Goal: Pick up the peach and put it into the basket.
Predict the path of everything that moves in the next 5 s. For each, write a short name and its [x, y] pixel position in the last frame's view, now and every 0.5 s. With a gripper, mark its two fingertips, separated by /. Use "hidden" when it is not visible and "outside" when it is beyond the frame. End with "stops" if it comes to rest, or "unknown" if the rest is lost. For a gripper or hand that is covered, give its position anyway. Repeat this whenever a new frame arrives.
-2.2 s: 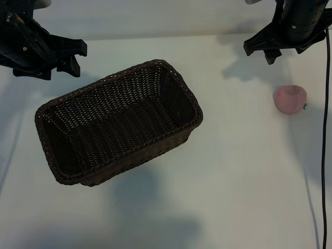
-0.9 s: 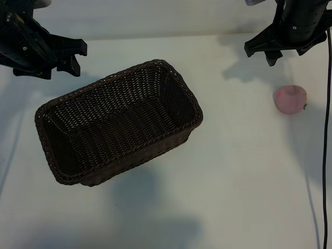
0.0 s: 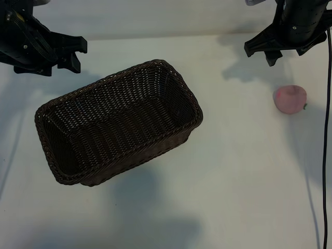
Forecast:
dark brown wicker basket: [119, 122] [119, 122] [119, 122] [119, 122] [119, 122] [119, 122] [119, 122] [119, 122] [120, 121] [128, 122] [136, 121]
robot's left gripper: [54, 70]/[78, 67] [41, 75]/[67, 71] [31, 122]/[56, 115] [20, 155]/[44, 145] [35, 152]/[58, 141] [44, 156]/[65, 147] [47, 158]/[66, 149] [55, 153]/[61, 150] [57, 151]/[62, 148] [59, 149]/[64, 147] [74, 145]/[78, 143]

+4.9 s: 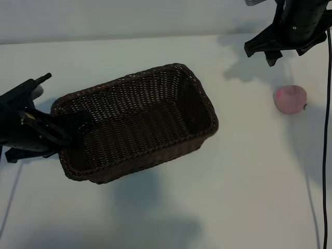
dark brown wicker basket: [135, 122] [140, 111] [145, 99] [150, 87] [169, 93] [171, 95] [172, 97] stops
robot's left gripper: [72, 145]/[76, 143] [77, 134]/[81, 132] [78, 108]/[82, 106] [86, 90]/[90, 89] [108, 94]/[112, 93] [112, 100]/[116, 99] [112, 99]/[118, 97] [103, 97]/[123, 91] [89, 82]/[110, 77] [82, 76]/[105, 71] [82, 76]/[105, 71]

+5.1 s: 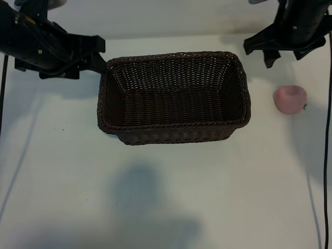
pink peach: [290, 100] [290, 100] [291, 100] [294, 100] [300, 85] [303, 58] [252, 62] [209, 85] [197, 105] [192, 113] [187, 115]
robot's left gripper: [82, 73]/[105, 69] [82, 67]/[105, 62] [81, 66]/[104, 61] [81, 66]/[104, 61] [81, 65]/[104, 61] [81, 65]/[104, 60] [81, 62]/[104, 57] stops
robot's right gripper: [269, 64]/[294, 58] [288, 80]/[313, 76] [277, 89]/[301, 87] [282, 103]/[289, 102] [295, 92]/[297, 92] [311, 45]/[313, 45] [260, 50]/[262, 49] [204, 73]/[206, 72] [193, 108]/[195, 107] [187, 112]/[201, 106] [187, 83]/[213, 72]

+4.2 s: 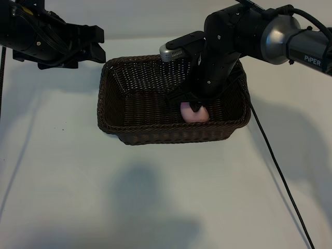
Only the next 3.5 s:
pink peach: [195, 112] [189, 114] [184, 116] stops
robot's right gripper: [192, 109]/[195, 108] [182, 105]/[208, 93] [200, 76]/[224, 66] [263, 64]/[288, 58] [270, 63]/[296, 58] stops

